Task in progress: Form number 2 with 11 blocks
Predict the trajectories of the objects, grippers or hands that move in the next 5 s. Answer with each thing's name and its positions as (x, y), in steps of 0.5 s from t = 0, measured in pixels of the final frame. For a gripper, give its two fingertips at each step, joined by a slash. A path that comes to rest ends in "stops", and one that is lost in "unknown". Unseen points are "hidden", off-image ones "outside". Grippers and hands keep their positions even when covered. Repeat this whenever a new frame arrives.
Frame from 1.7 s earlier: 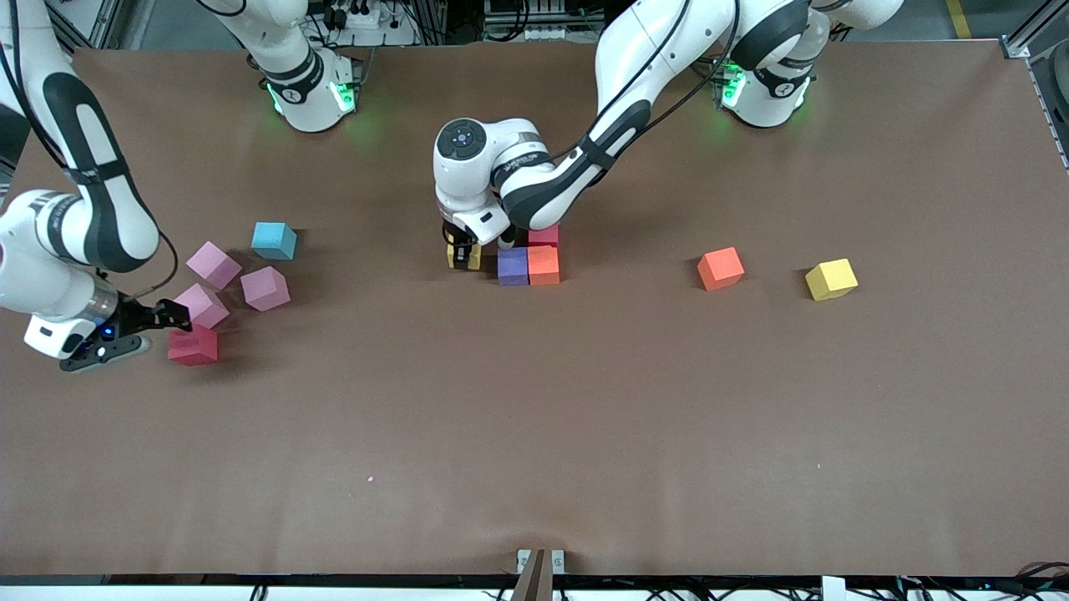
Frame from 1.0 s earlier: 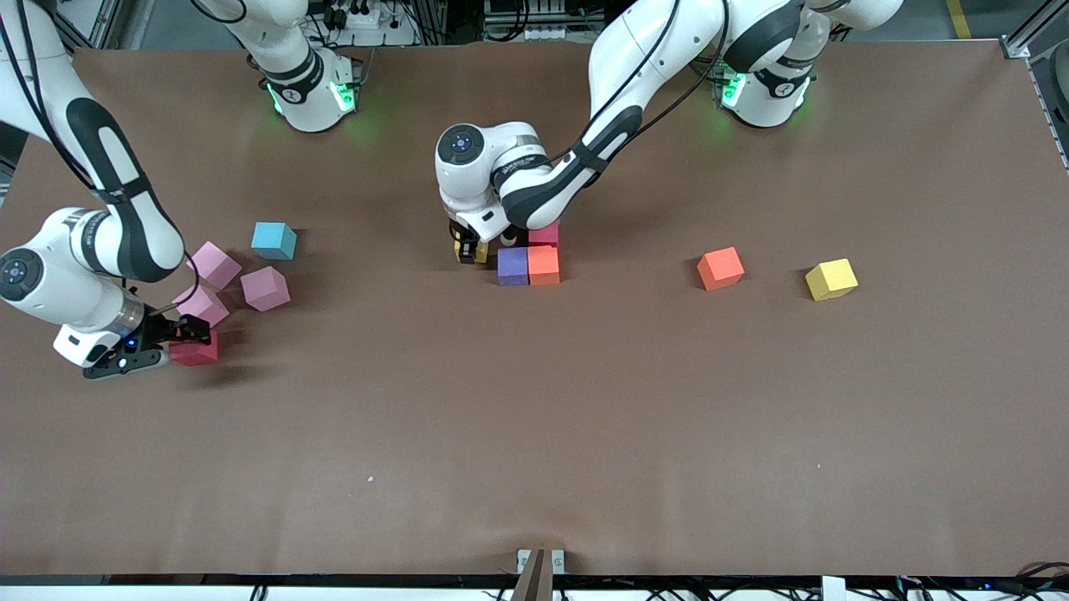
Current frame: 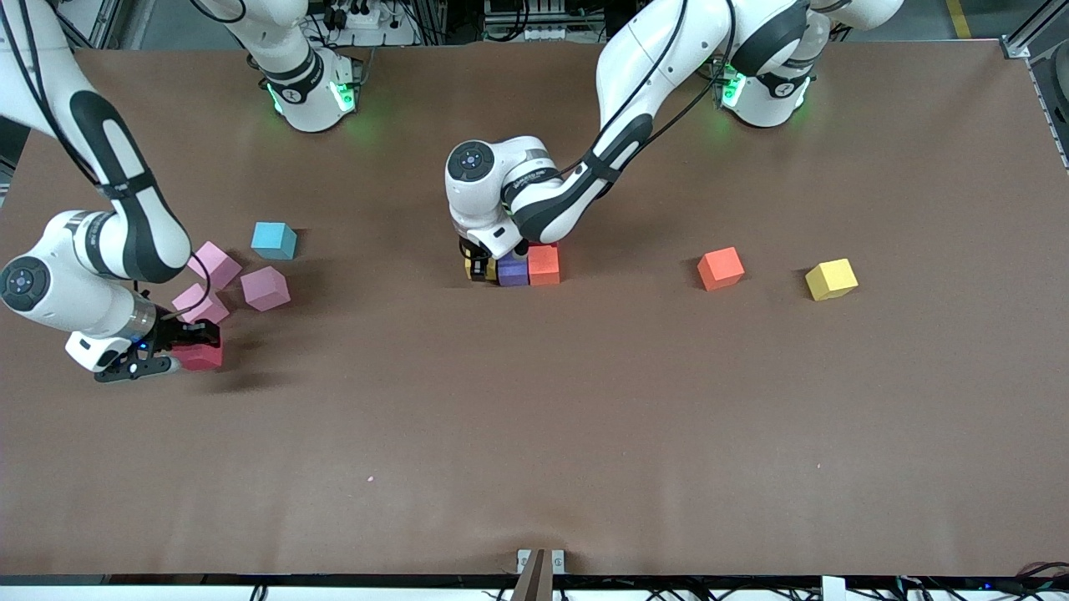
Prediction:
red block: (199, 351) (242, 347) (285, 344) (335, 336) (433, 294) (466, 284) (466, 291) (476, 292) stops
robot's left gripper: (480, 275)/(481, 250) (479, 276)/(481, 248) (476, 272)/(479, 234) (521, 295)/(521, 252) (617, 328)/(614, 279) (696, 321)/(692, 274) (718, 299)/(712, 254) (732, 286)/(722, 245) (735, 288)/(722, 247) stops
robot's right gripper: (187, 349)/(215, 344) (214, 352)/(243, 348) (239, 352)/(267, 350) (330, 329)/(359, 328) (444, 280)/(473, 280) (454, 282)/(481, 282) (456, 292)/(483, 290) (464, 287)/(490, 285) (463, 289)/(489, 287) stops

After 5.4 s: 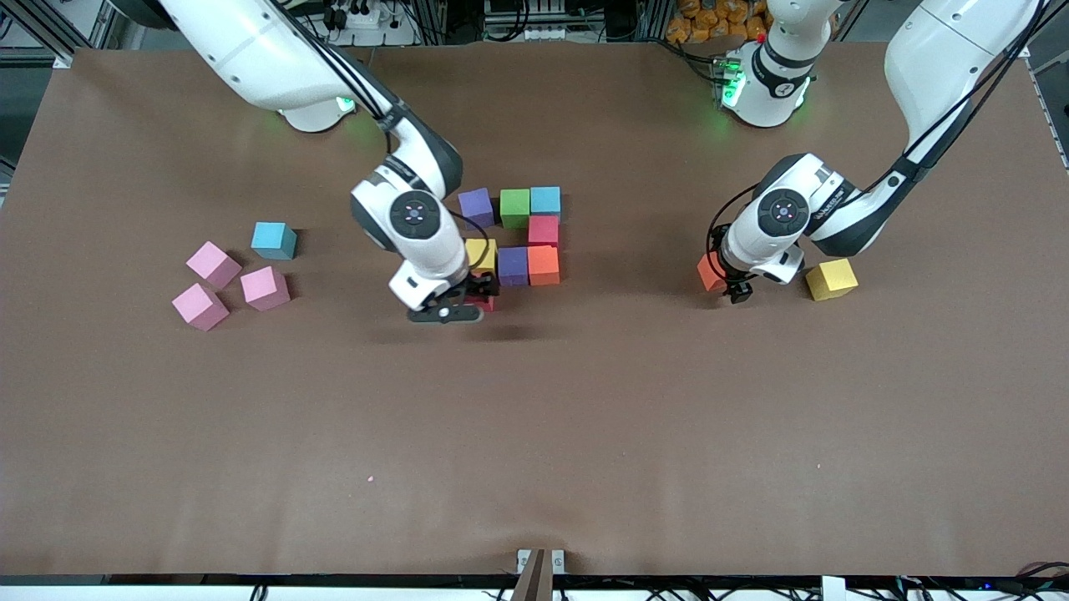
orange block: (720, 269) (722, 275) (729, 299) (747, 313) (774, 329) (816, 343) (817, 341) (797, 337) (772, 335) (724, 342) (681, 351)
pink block: (264, 289) (264, 289) hidden (264, 289) (264, 289) (271, 290) (274, 313) (342, 323) (415, 331) (456, 336) (466, 336)
robot's left gripper: (728, 292)/(715, 253) (726, 290)/(716, 265) (732, 317)/(724, 292) (748, 334)/(749, 307) (772, 347)/(782, 321) (814, 362)/(829, 337) (809, 356)/(829, 335) (796, 348)/(821, 332) (753, 339)/(782, 327) (720, 342)/(749, 334) (668, 360)/(694, 346)
robot's right gripper: (440, 301)/(483, 299) (343, 317)/(393, 314) (250, 318)/(297, 308) (235, 304)/(279, 290) (238, 294)/(279, 278) (252, 292)/(283, 280) (254, 313)/(280, 302) (303, 328)/(334, 319) (405, 326)/(435, 324) (436, 335)/(463, 339) (452, 330)/(480, 333)

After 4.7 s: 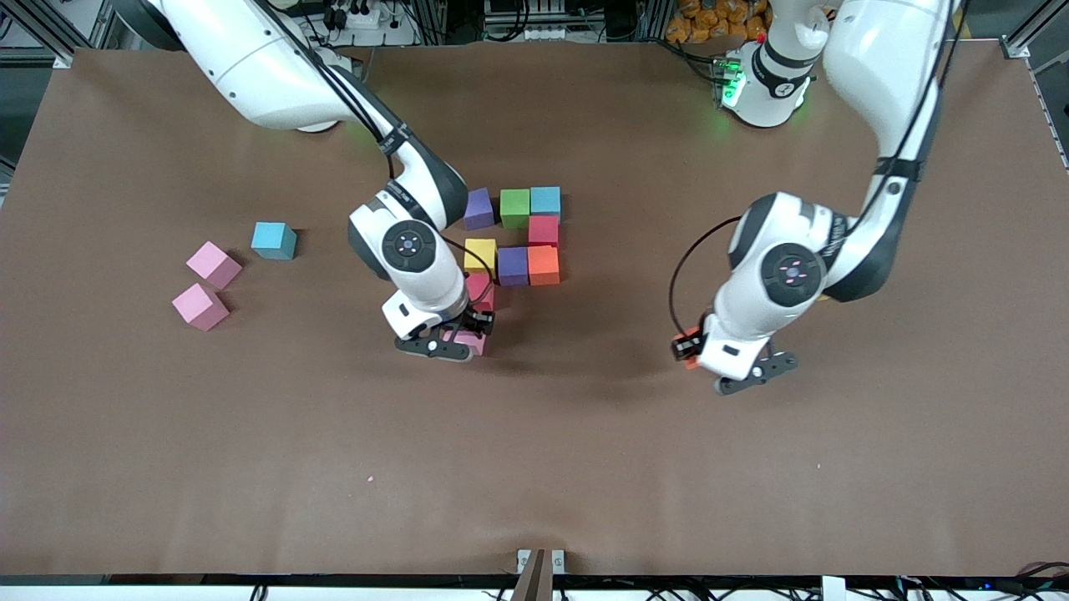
orange block: (695, 349) (671, 352) (647, 356) (628, 362) (608, 362) (600, 363) (595, 365) (566, 353) (552, 348) (545, 348) (532, 344)
robot's left gripper: (684, 355)/(712, 344) (661, 358)/(685, 342) (643, 368)/(659, 344) (627, 378)/(636, 352) (601, 377)/(609, 351) (603, 380)/(609, 354) (600, 383)/(603, 355) (562, 366)/(564, 340) (553, 362)/(551, 336) (546, 362)/(543, 337) (530, 358)/(528, 333)
robot's right gripper: (451, 331)/(478, 335) (452, 330)/(479, 333) (458, 328)/(484, 330) (463, 324)/(490, 326) (463, 324)/(490, 325) (457, 322)/(493, 323) (408, 320)/(456, 323) (297, 315)/(351, 313) (194, 282)/(256, 284) (128, 254)/(194, 256) (20, 229)/(92, 230)

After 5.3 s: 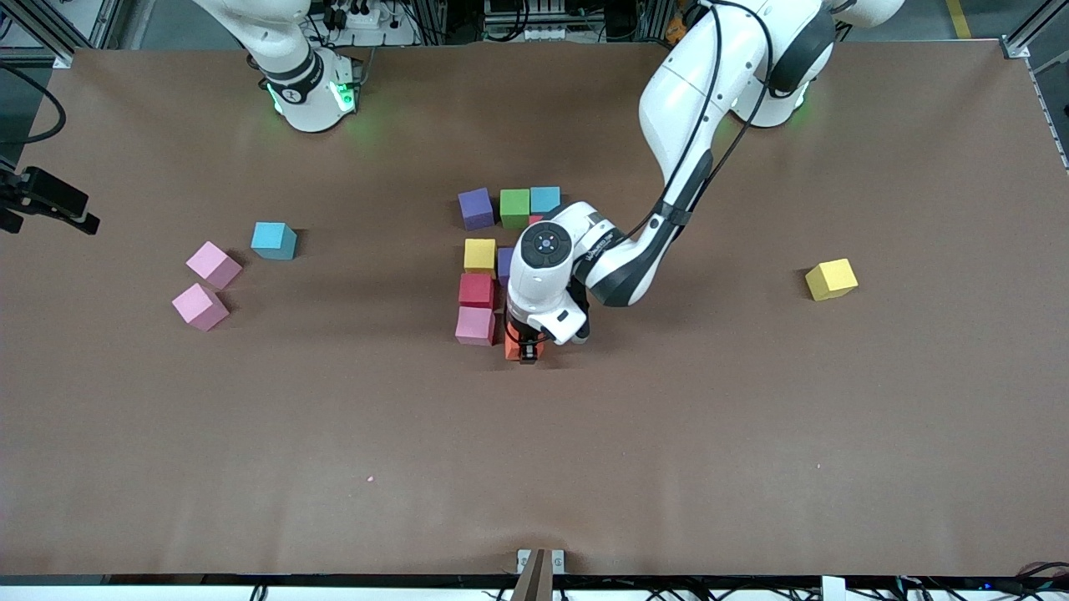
robot's left gripper: (523, 356)/(522, 331) (519, 351)/(518, 327) (513, 346)/(513, 321) (513, 346)/(513, 321) (513, 345)/(512, 321) (514, 347)/(514, 316) (514, 351)/(514, 312) (507, 348)/(510, 309) (502, 350)/(507, 311) (511, 352)/(514, 311) (527, 347)/(530, 304)
robot's right gripper: (24, 226)/(95, 228) (30, 224)/(100, 224) (39, 226)/(109, 226) (45, 229)/(114, 228) (47, 229)/(116, 228) (54, 241)/(120, 241) (25, 244)/(89, 248) stops

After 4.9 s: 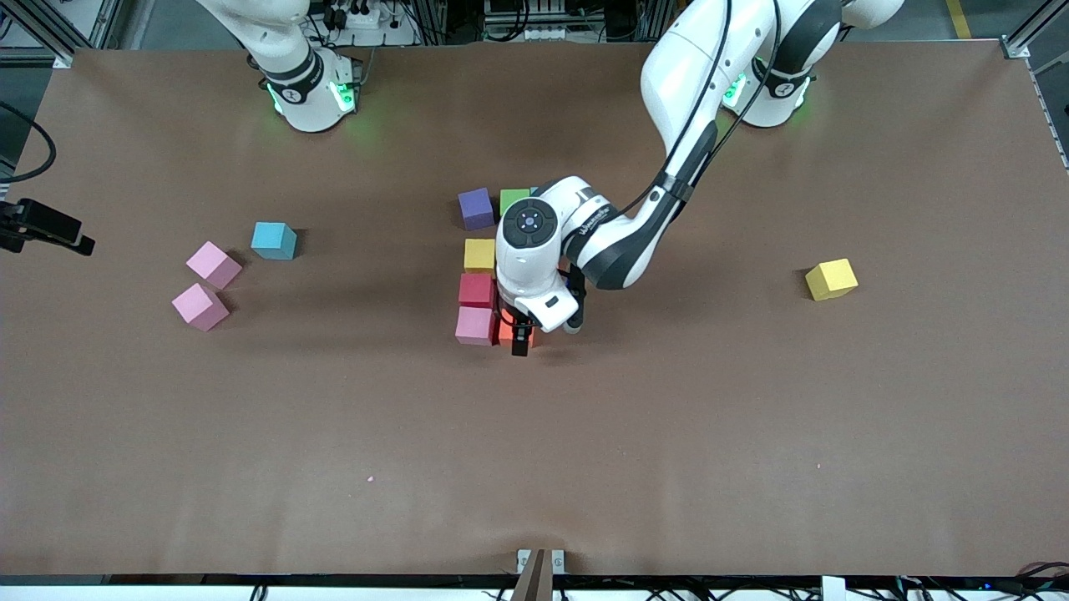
robot's left gripper: (521, 348)/(525, 305) (592, 369)/(593, 324) (663, 373)/(667, 325) (729, 344)/(741, 299) (768, 320)/(795, 283) (814, 300)/(848, 270) (821, 304)/(860, 283) (824, 300)/(865, 282) (816, 294)/(857, 277) (821, 294)/(862, 277) (818, 285)/(858, 268)
robot's right gripper: (25, 246)/(90, 249) (31, 247)/(95, 249) (29, 247)/(89, 249) (32, 247)/(92, 249) (38, 249)/(102, 249) (51, 251)/(118, 249) (60, 250)/(128, 246) stops

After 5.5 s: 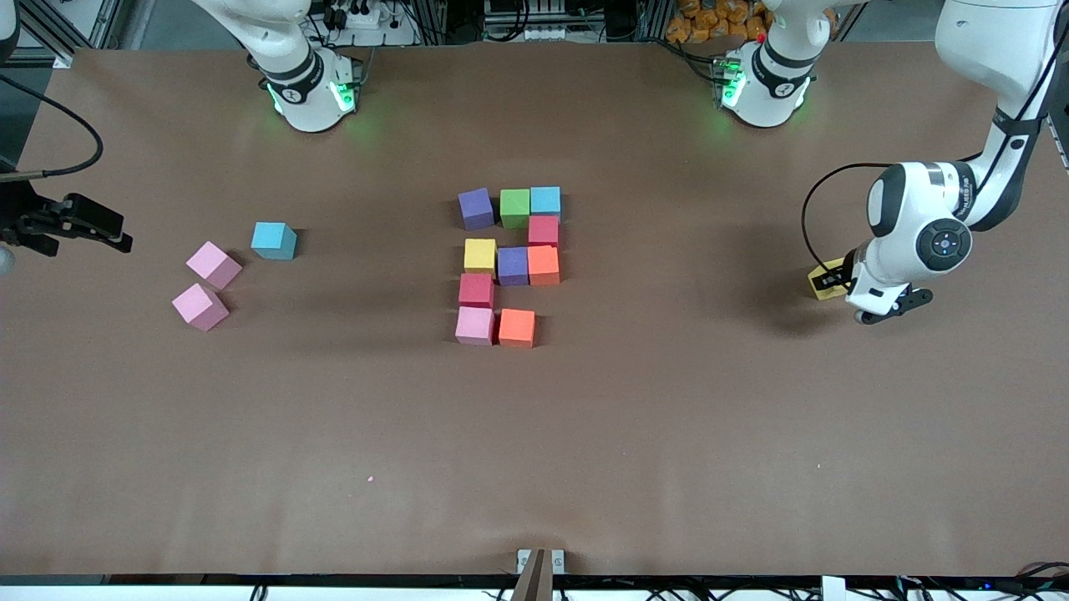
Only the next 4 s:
yellow block: (832, 279) (827, 291) (778, 313) (706, 328) (644, 335) (597, 344) (572, 346) (559, 341) (552, 337)
robot's left gripper: (821, 282)/(852, 270) (821, 294)/(843, 282) (775, 317)/(794, 301) (700, 336)/(715, 315) (638, 348)/(648, 324) (592, 358)/(597, 333) (570, 358)/(570, 333) (555, 351)/(555, 325) (547, 346)/(547, 321)

